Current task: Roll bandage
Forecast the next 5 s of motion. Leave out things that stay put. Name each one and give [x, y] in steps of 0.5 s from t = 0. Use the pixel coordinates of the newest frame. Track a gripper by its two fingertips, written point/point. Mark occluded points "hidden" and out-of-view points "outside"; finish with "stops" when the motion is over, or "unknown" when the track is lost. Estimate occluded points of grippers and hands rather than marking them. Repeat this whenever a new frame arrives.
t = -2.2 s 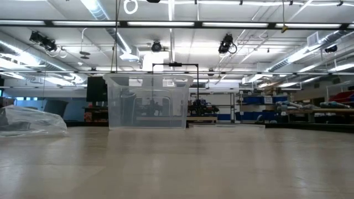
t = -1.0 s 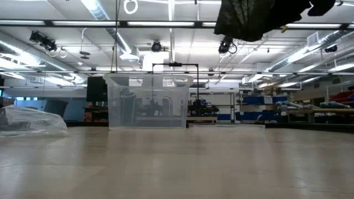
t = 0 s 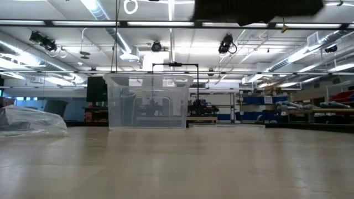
black bandage roll: [249, 4] [257, 9] [252, 7] [247, 6] [242, 4] [240, 1] [246, 1] hidden hidden hidden hidden
robot's right gripper: [247, 11]/[239, 24] [293, 6]/[278, 19] outside/[295, 7] outside/[267, 15] outside/[271, 6] outside/[265, 10] outside outside outside outside outside

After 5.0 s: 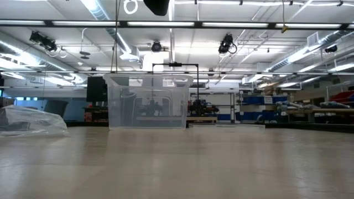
black bandage roll: hidden [267, 1] hidden hidden [262, 1] hidden hidden hidden hidden [215, 98] [201, 128]
robot's left gripper: outside outside outside outside outside outside outside outside outside outside [185, 42]/[185, 42]
robot's right gripper: outside outside outside/[304, 18] outside/[288, 2] outside outside outside outside outside outside/[283, 9] [300, 10]/[284, 34]

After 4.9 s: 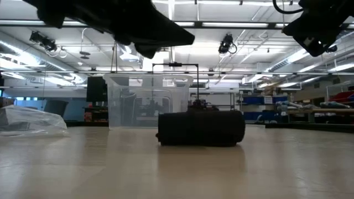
black bandage roll: [201, 128] [201, 128] [204, 128] [209, 128] [214, 128] [220, 128] [221, 128] [221, 126] [225, 104] [233, 48] hidden
robot's left gripper: [192, 39]/[192, 39] [147, 91]/[147, 90] [160, 125]/[160, 119] [149, 138]/[149, 136] [166, 124]/[167, 121] [172, 123]/[174, 119] [176, 131]/[177, 128] [182, 125]/[184, 121] [186, 111]/[187, 111] [194, 12]/[194, 12] outside
robot's right gripper: [301, 6]/[286, 31] [290, 35]/[276, 57] [290, 34]/[275, 56] [292, 33]/[277, 55] [292, 34]/[277, 55] [291, 61]/[279, 77] [274, 133]/[273, 134] [258, 119]/[258, 119] [267, 81]/[265, 85] outside outside

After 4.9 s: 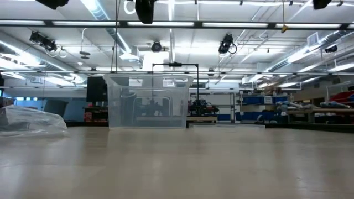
robot's right gripper: outside outside outside outside [269, 10]/[269, 10] outside outside outside outside outside outside

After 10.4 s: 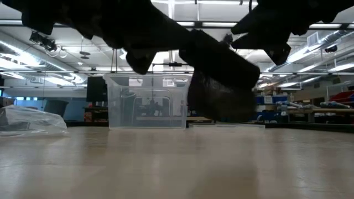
black bandage roll: [221, 75] [231, 39] [200, 99] [198, 98] [216, 117] [215, 123] [212, 127] [207, 126] [204, 126] [207, 126] [211, 126]
robot's left gripper: [194, 40]/[194, 40] [203, 4]/[203, 4] [173, 71]/[173, 71] [176, 71]/[176, 71] [189, 89]/[189, 89] [184, 133]/[184, 133] [184, 132]/[184, 132] [184, 126]/[184, 126] [180, 117]/[179, 115] [174, 93]/[175, 91] [165, 111]/[165, 111]
robot's right gripper: [234, 31]/[233, 45] [270, 3]/[258, 18] [264, 39]/[258, 48] [222, 71]/[221, 72] [236, 30]/[234, 34] [223, 87]/[222, 88] [219, 119]/[219, 119] [226, 124]/[226, 124] [232, 131]/[232, 131] [221, 97]/[220, 98] [232, 118]/[230, 118]

